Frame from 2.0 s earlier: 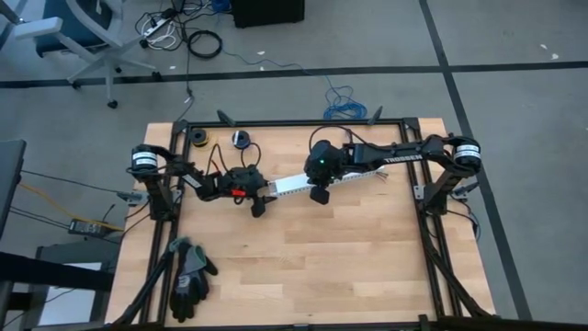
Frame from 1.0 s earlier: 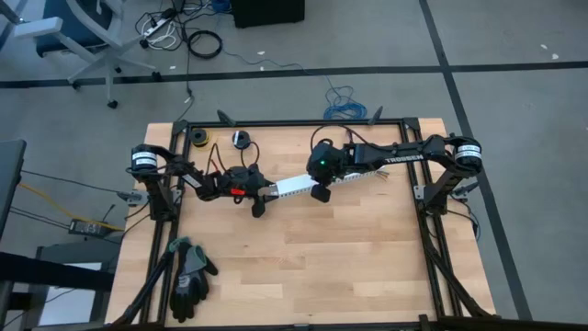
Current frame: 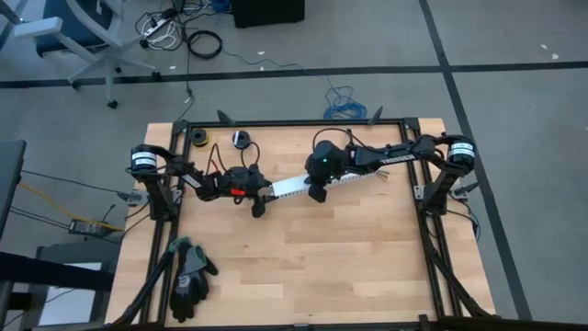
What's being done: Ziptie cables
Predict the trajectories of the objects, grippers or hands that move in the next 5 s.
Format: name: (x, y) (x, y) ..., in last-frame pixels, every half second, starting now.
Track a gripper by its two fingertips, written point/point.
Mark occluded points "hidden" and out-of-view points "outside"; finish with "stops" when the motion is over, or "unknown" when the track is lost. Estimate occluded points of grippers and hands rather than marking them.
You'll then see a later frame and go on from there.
robot's right gripper: (304, 183)/(304, 183) (302, 184)/(302, 184) (301, 182)/(301, 182) (293, 186)/(293, 186) (293, 185)/(293, 185) (294, 185)/(294, 185) (294, 185)/(294, 185) (294, 184)/(294, 184) (303, 183)/(303, 183) (302, 183)/(302, 183) (291, 184)/(291, 184)

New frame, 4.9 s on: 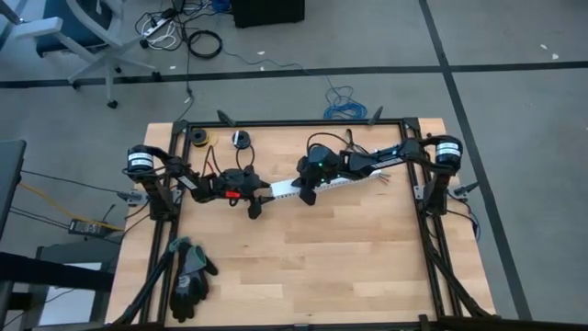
robot's left gripper: (272, 187)/(275, 198) (273, 187)/(275, 199) (274, 184)/(276, 198) (256, 170)/(260, 185) (250, 169)/(255, 184) (249, 171)/(253, 186) (241, 168)/(246, 183) (227, 168)/(231, 185) stops
robot's right gripper: (291, 186)/(291, 186) (295, 181)/(295, 181) (299, 184)/(299, 184) (313, 181)/(313, 181) (331, 180)/(331, 180) (347, 181)/(347, 181) (358, 177)/(358, 177) (366, 173)/(366, 173) stops

